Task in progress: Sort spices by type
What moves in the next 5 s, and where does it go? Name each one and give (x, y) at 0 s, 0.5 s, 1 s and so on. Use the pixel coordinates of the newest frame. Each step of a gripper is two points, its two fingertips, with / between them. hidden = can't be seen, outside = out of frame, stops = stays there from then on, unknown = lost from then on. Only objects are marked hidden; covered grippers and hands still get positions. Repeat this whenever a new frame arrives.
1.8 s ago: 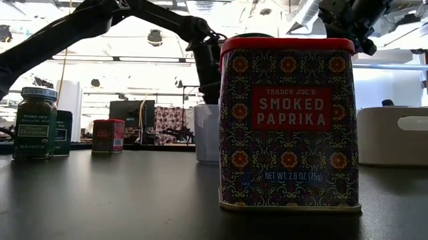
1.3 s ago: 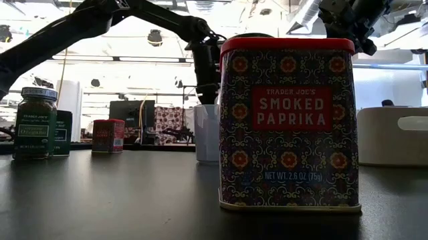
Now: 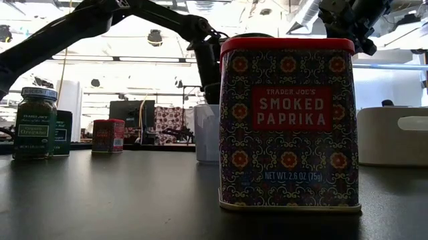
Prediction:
robot's left gripper: (213, 112)/(213, 114) (212, 113)/(214, 114) (216, 113)/(216, 113) (220, 111)/(219, 112) (213, 112)/(212, 114) (213, 112)/(212, 113) (210, 102)/(210, 102) (211, 71)/(212, 69) (212, 61)/(214, 58) (209, 67)/(211, 63) (208, 67)/(210, 63)

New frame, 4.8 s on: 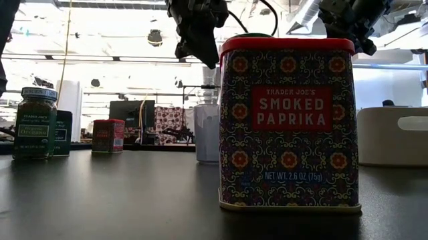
robot's left gripper: (208, 67)/(210, 63) (208, 67)/(210, 64) (207, 67)/(207, 64) (150, 56)/(149, 52) (123, 33)/(121, 27) (115, 38)/(112, 32) (99, 50)/(95, 46) stops
robot's right gripper: (308, 79)/(312, 82) (308, 79)/(312, 82) (307, 78)/(312, 82) (271, 37)/(275, 45) (244, 44)/(257, 65) (227, 17)/(236, 43) (269, 10)/(285, 33) outside/(399, 26) outside outside outside

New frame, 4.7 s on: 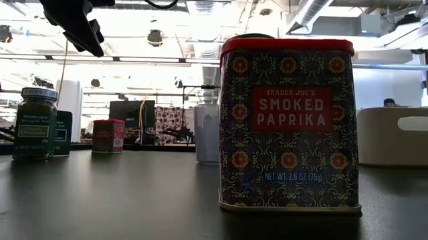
robot's left gripper: (99, 50)/(96, 46) (99, 50)/(95, 46) (99, 50)/(95, 46) (99, 50)/(96, 46) (99, 50)/(96, 45) (100, 50)/(96, 45) (111, 51)/(109, 47) (118, 54)/(118, 50) stops
robot's right gripper: outside outside outside outside outside (287, 24)/(285, 36) (242, 65)/(244, 67) (242, 110)/(242, 109) (233, 126)/(232, 123) (237, 131)/(237, 128) (238, 131)/(238, 128)

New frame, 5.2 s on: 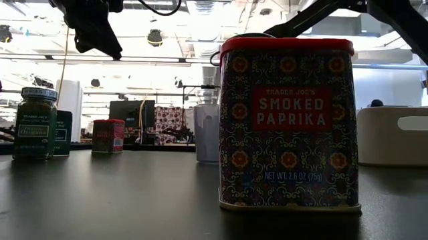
robot's right gripper: (235, 130)/(234, 127) (232, 129)/(231, 126) (233, 129)/(232, 126) (229, 127)/(228, 122) stops

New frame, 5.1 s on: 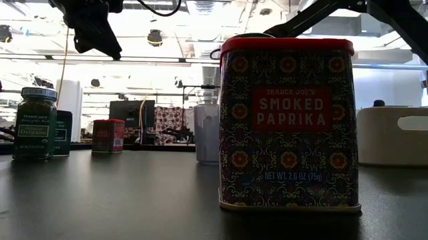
robot's right gripper: (228, 126)/(226, 120) (227, 125)/(225, 120) (226, 119)/(225, 113) (233, 108)/(235, 106) (254, 101)/(260, 104) (265, 123)/(274, 125) (256, 120)/(268, 123) (259, 132)/(267, 133) (257, 132)/(264, 133) (258, 133)/(262, 134) (259, 133)/(259, 133)

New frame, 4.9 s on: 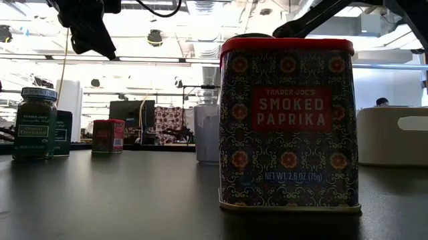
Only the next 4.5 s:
robot's left gripper: (113, 53)/(112, 49) (112, 53)/(112, 49) (112, 53)/(112, 49) (112, 53)/(112, 49) (112, 53)/(112, 49) (112, 53)/(112, 49) (113, 53)/(112, 49) (114, 53)/(114, 49) (118, 51)/(118, 46) (121, 56)/(128, 43)
robot's right gripper: (258, 133)/(258, 133) (259, 133)/(259, 133) (260, 133)/(261, 133) (258, 133)/(259, 133) (258, 132)/(259, 133) (254, 132)/(261, 133) (257, 104)/(269, 106) (282, 62)/(293, 64) (297, 43)/(304, 48) (327, 75)/(329, 76)

